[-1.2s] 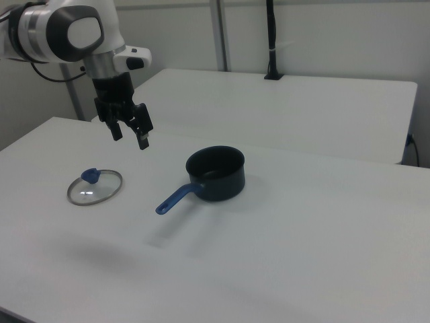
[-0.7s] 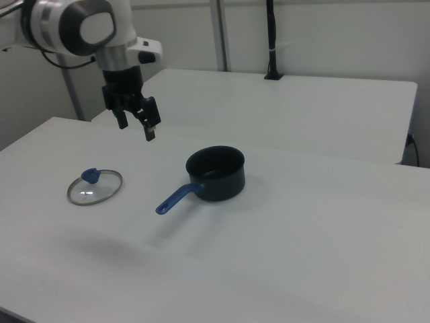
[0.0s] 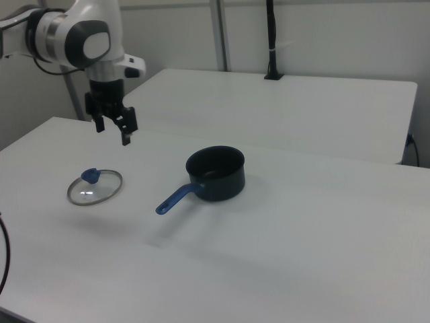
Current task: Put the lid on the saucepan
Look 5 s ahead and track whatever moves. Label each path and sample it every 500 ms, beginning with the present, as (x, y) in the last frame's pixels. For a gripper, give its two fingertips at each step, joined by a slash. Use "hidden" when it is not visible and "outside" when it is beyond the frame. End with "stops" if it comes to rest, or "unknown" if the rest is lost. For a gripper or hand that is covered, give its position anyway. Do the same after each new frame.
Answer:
glass lid with blue knob: (95, 186) (95, 186) (95, 186) (95, 186) (95, 186) (101, 178) (108, 167) (124, 158) (166, 150) (189, 152) (202, 159)
gripper: (127, 144)/(103, 132) (103, 156)/(84, 146) (99, 177)/(81, 169) (99, 180)/(82, 172) (97, 183)/(82, 175) (96, 182)/(85, 176) (99, 168)/(88, 163) (125, 153)/(114, 148) (170, 146)/(160, 139) (198, 153)/(189, 144) (204, 159)/(196, 149)

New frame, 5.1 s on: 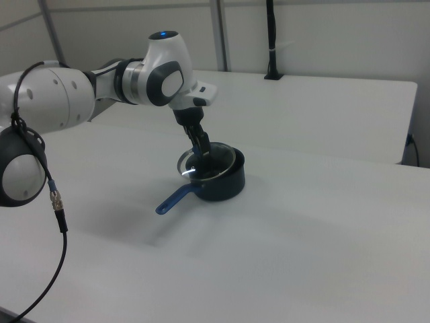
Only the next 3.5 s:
glass lid with blue knob: (206, 161) (210, 160) (213, 159) stops
gripper: (207, 160)/(199, 150) (213, 159)/(205, 149) (214, 159)/(207, 148) (218, 158)/(211, 147) (219, 159)/(212, 148) (218, 161)/(210, 150) (212, 167)/(201, 157) (205, 157)/(193, 143)

